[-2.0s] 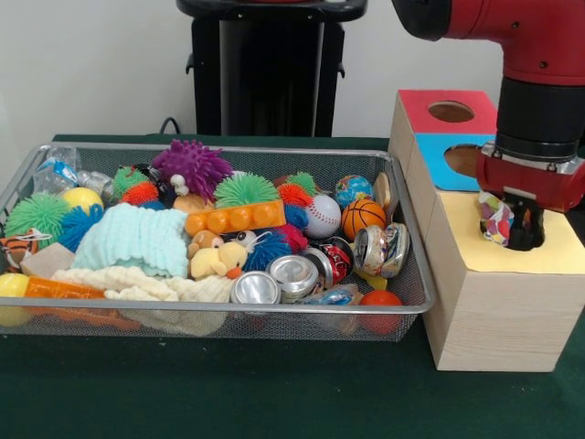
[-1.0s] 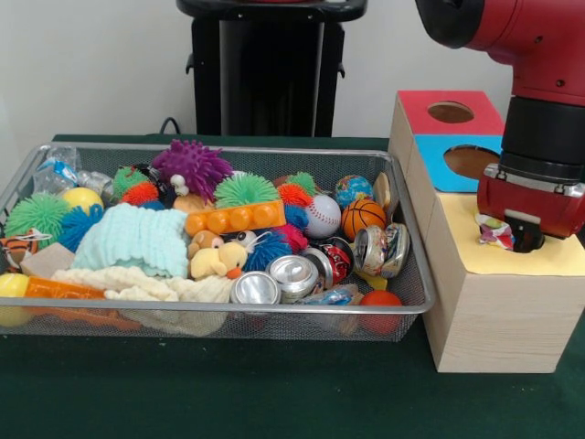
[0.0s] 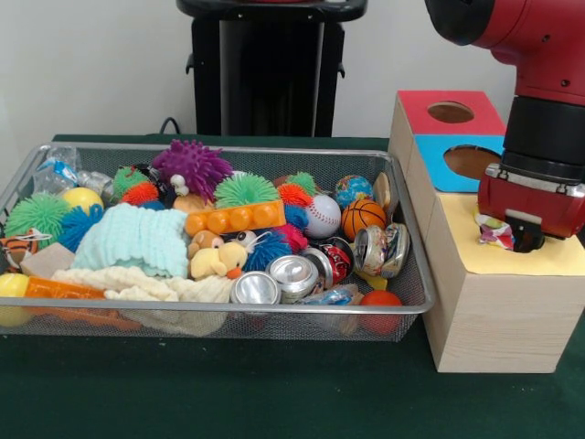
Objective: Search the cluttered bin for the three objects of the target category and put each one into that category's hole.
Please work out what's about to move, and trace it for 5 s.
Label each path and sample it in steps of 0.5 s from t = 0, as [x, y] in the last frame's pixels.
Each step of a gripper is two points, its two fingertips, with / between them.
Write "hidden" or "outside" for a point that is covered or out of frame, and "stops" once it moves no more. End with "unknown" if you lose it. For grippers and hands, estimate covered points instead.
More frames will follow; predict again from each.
multicolored polka-dot cloth: [500, 244] [500, 244] [498, 243] [496, 240] [495, 238] [494, 227] [491, 205] [489, 197] [489, 197] [490, 200] [497, 204]
gripper: [507, 285]/[507, 285] [507, 284]/[507, 284] [505, 282]/[505, 282] [497, 275]/[497, 275] [500, 273]/[500, 273] [498, 262]/[498, 262] [504, 232]/[504, 232] [506, 223]/[506, 223] [505, 223]/[505, 223] [506, 225]/[506, 225] [515, 235]/[515, 235]

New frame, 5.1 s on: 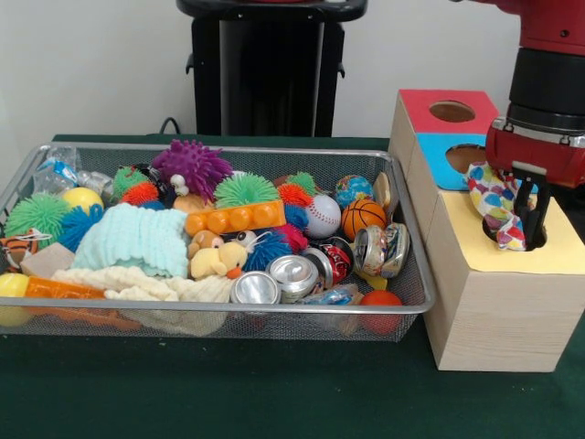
multicolored polka-dot cloth: [498, 205] [498, 205] [498, 205] [499, 201] [504, 188] [494, 196] stops
gripper: [516, 234]/[516, 234] [516, 234]/[516, 234] [516, 235]/[516, 235] [516, 230]/[516, 230] [529, 189]/[529, 189] [552, 158]/[552, 158] [546, 164]/[546, 164] [546, 155]/[546, 155] [550, 99]/[550, 99] [551, 75]/[551, 75] [508, 94]/[508, 94]

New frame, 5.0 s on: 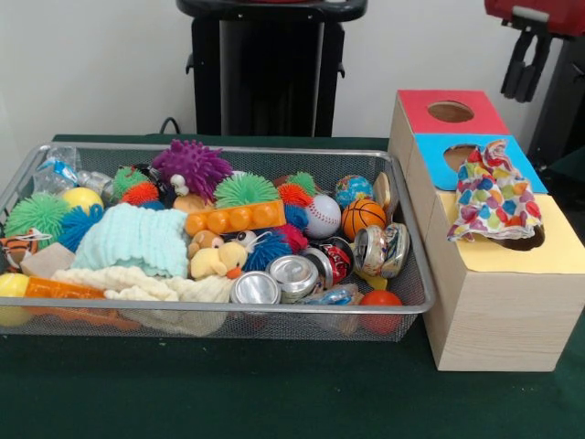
gripper: [505, 95]/[505, 95] [471, 112]/[471, 112] [463, 132]/[463, 132] [449, 160]/[449, 160] [449, 165]/[449, 165] [473, 160]/[473, 160] [480, 156]/[480, 156] [490, 141]/[490, 141] [502, 66]/[502, 66] [508, 58]/[508, 58] [487, 84]/[487, 84]

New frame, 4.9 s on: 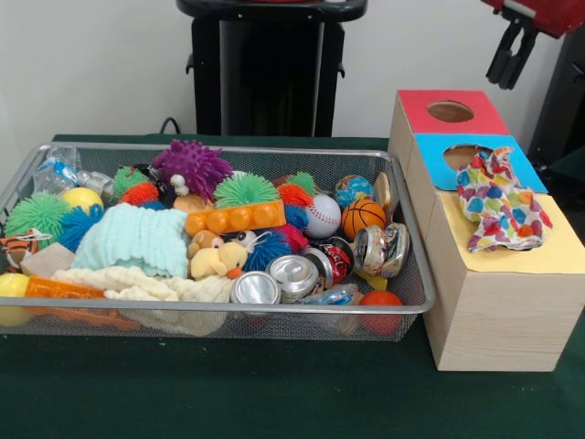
multicolored polka-dot cloth: [501, 202] [501, 202] [501, 202] [501, 202] [501, 202] [501, 202] [501, 202] [502, 205] [505, 212] [506, 224] [504, 237]
gripper: [493, 78]/[493, 78] [481, 91]/[481, 91] [490, 87]/[490, 87] [465, 92]/[465, 92] [459, 129]/[459, 129] [458, 151]/[458, 151] [464, 175]/[464, 175] [483, 193]/[483, 193] [490, 212]/[490, 212] [496, 250]/[496, 250] [498, 279]/[498, 279]

